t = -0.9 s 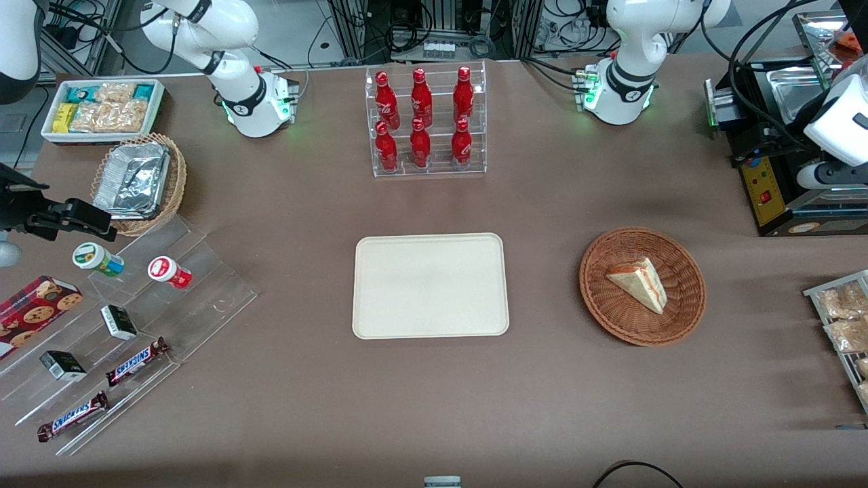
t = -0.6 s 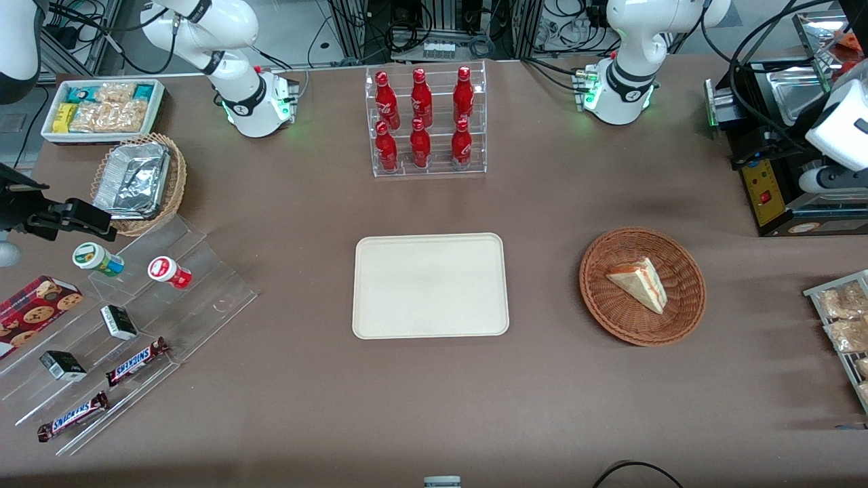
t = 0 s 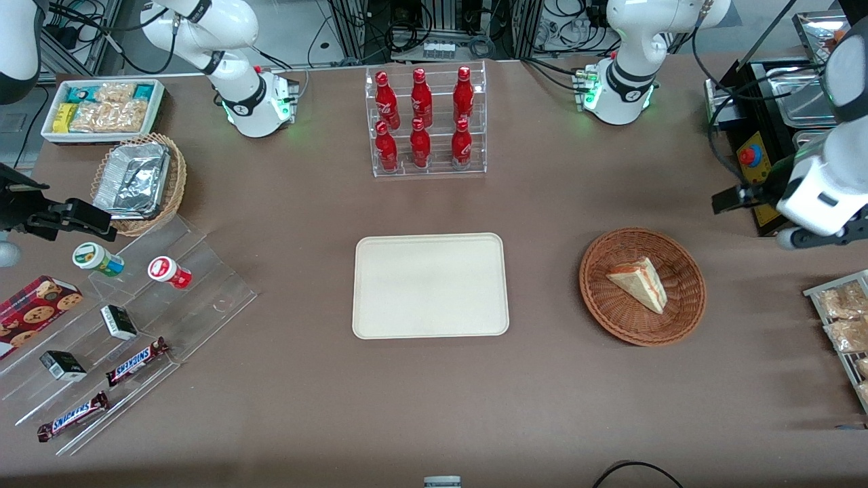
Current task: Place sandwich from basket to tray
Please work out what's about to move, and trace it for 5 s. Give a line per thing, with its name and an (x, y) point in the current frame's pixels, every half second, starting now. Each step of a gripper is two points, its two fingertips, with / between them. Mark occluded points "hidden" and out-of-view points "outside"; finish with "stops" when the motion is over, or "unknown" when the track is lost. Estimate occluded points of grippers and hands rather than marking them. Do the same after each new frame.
triangular sandwich: (640, 283) (640, 283) (640, 283) (640, 283) (640, 283) (641, 282) (643, 276) (643, 270) (569, 269) (495, 268) (447, 272)
gripper: (716, 210)/(767, 200) (686, 249)/(724, 227) (660, 264)/(689, 239) (643, 271)/(670, 247) (634, 279)/(658, 257) (630, 281)/(651, 262) (639, 281)/(645, 275) (641, 258)/(649, 251) (582, 238)/(594, 233) (491, 240)/(504, 239) (430, 249)/(441, 249)

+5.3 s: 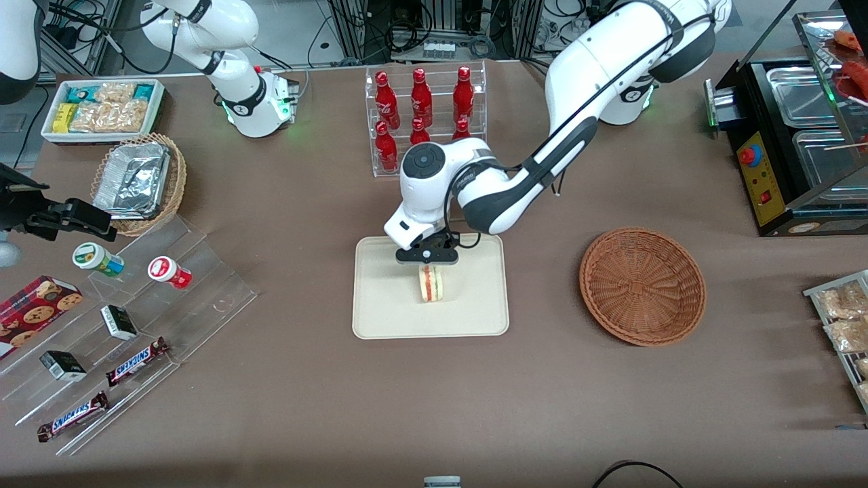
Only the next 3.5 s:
gripper: (424, 257)/(435, 257) (421, 262)/(433, 263) (410, 266)/(445, 265) (453, 262)/(495, 246) (520, 269)/(562, 245) (596, 259)/(644, 237) (694, 243)/(750, 231) (744, 189)/(804, 190)

